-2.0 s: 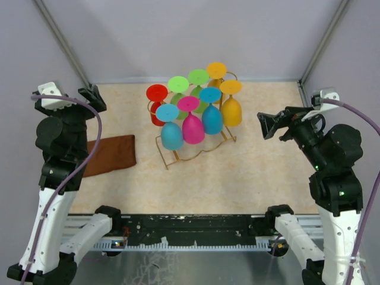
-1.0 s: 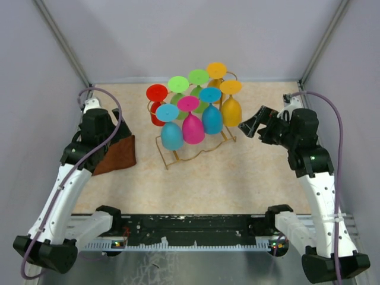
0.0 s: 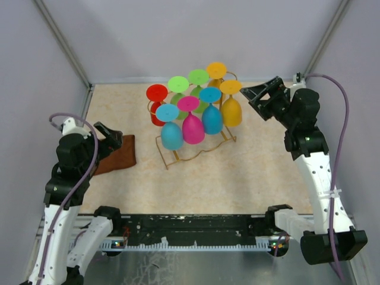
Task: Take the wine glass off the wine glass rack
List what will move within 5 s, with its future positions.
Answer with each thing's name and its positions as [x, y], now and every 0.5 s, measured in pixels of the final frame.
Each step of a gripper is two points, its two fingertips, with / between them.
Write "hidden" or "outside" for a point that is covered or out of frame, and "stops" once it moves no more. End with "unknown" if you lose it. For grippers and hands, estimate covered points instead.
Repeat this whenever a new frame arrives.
orange wine glass: [231, 106] [231, 106] [231, 106] [231, 105] [232, 104] [233, 101] [234, 101] [235, 104] [236, 112] [231, 137] [227, 161]
robot's left gripper: [101, 143]/[119, 132] [102, 143]/[119, 132] [106, 144]/[122, 133] [109, 145]/[125, 134] [109, 145]/[125, 134] [110, 145]/[126, 133] [111, 145]/[126, 133] [110, 146]/[125, 134] [110, 146]/[126, 135] [120, 147]/[136, 141] [145, 176]/[156, 174]
robot's right gripper: [242, 90]/[250, 100] [242, 89]/[249, 99] [238, 88]/[241, 93] [239, 85]/[240, 87] [240, 85]/[241, 85] [243, 83]/[243, 83] [243, 84]/[244, 84] [243, 86]/[243, 86] [248, 93]/[248, 93] [248, 126]/[248, 126] [238, 159]/[238, 159]

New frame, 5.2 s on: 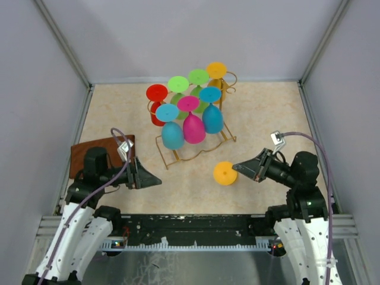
orange wine glass: [225, 173] [219, 170] [217, 172] [216, 174] [216, 175] [211, 175] [203, 176] [204, 180] [206, 184] [208, 185] [210, 185]
robot's left gripper: [154, 182]/[161, 182] [189, 188]/[195, 195] [207, 187]/[211, 194] [216, 188]/[218, 190] [219, 189]/[219, 189] [208, 195]/[208, 195] [193, 202]/[193, 202] [193, 212]/[193, 212] stops
robot's right gripper: [234, 165]/[234, 165] [227, 162]/[227, 162] [225, 169]/[225, 169] [225, 173]/[225, 173] [225, 175]/[225, 173] [232, 144]/[247, 139] [253, 119]/[275, 122] [233, 133]/[250, 133] [218, 154]/[225, 151] [216, 164]/[218, 161] [213, 172]/[213, 170]

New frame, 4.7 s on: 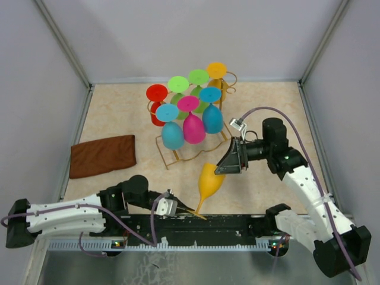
orange wine glass: [210, 185] [210, 185] [211, 185] [215, 180] [233, 168] [255, 150] [272, 143] [267, 144] [262, 141] [260, 138] [259, 137]
robot's left gripper: [194, 212]/[194, 212] [192, 209]/[192, 209] [192, 206]/[192, 209] [192, 193]/[191, 213] [186, 177]/[190, 202] [180, 170]/[190, 192] [176, 167]/[188, 187] [170, 170]/[184, 186] [163, 169]/[179, 182] [160, 171]/[177, 182] [161, 172]/[177, 183]
robot's right gripper: [215, 171]/[214, 168] [213, 171]/[213, 171] [214, 172]/[214, 171] [218, 170]/[218, 170] [232, 160]/[233, 160] [249, 145]/[249, 145] [268, 140]/[269, 140] [258, 142]/[259, 142] [253, 133]/[253, 133] [248, 131]/[249, 131] [248, 131]/[249, 131]

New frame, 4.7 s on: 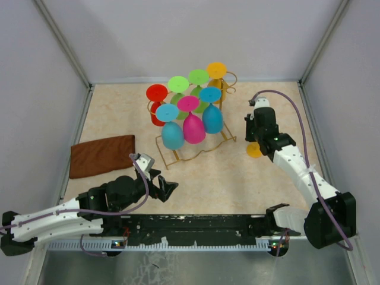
robot's left gripper: [161, 172]/[177, 183] [161, 173]/[177, 183] [160, 172]/[177, 181] [162, 172]/[180, 181] [164, 173]/[182, 181] [160, 172]/[177, 175] [159, 171]/[175, 174] stops
robot's right gripper: [247, 131]/[249, 131] [248, 131]/[249, 131] [247, 129]/[250, 129] [246, 124]/[256, 123] [240, 115]/[253, 119] [228, 107]/[235, 113] [223, 97]/[228, 104] [219, 93]/[223, 99] [218, 94]/[220, 97] stops

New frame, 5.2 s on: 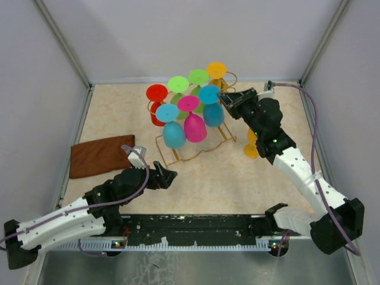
blue wine glass: [213, 109] [212, 109] [212, 108] [212, 109] [214, 106] [214, 109] [217, 111] [222, 112] [220, 126] [217, 145] [214, 158]
robot's left gripper: [159, 171]/[176, 172] [159, 172]/[175, 173] [158, 172]/[175, 173] [158, 172]/[174, 173] [158, 173]/[174, 174] [157, 173]/[174, 173] [157, 173]/[174, 173] [157, 173]/[173, 173] [158, 172]/[173, 171] [165, 165]/[179, 170] [185, 167]/[194, 177]
robot's right gripper: [218, 93]/[219, 94] [219, 94]/[219, 94] [220, 94]/[220, 94] [221, 94]/[221, 94] [224, 92]/[224, 92] [223, 94]/[223, 94] [222, 94]/[222, 95] [228, 96]/[228, 96] [230, 110]/[230, 110] [223, 141]/[223, 141] [219, 158]/[219, 158]

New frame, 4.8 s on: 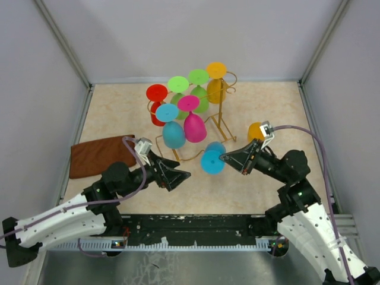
blue wine glass: [214, 156] [212, 163] [210, 167] [209, 168] [209, 169] [208, 166] [210, 170] [208, 180] [200, 184] [201, 188] [201, 191]
robot's left gripper: [180, 163]/[190, 173] [191, 172]/[196, 182] [202, 179]/[207, 187] [208, 181]/[211, 187] [209, 180]/[211, 184] [212, 183]/[212, 183] [209, 192]/[209, 192] [200, 210]/[200, 210] [190, 213]/[190, 213] [189, 218]/[189, 218] [189, 218]/[189, 218]
robot's right gripper: [220, 155]/[220, 155] [217, 166]/[217, 166] [215, 169]/[215, 169] [214, 169]/[214, 169] [214, 169]/[214, 169] [215, 169]/[215, 169] [222, 159]/[233, 150] [228, 150]/[244, 150] [216, 165]/[223, 157] [212, 171]/[214, 166] [211, 180]/[210, 176]

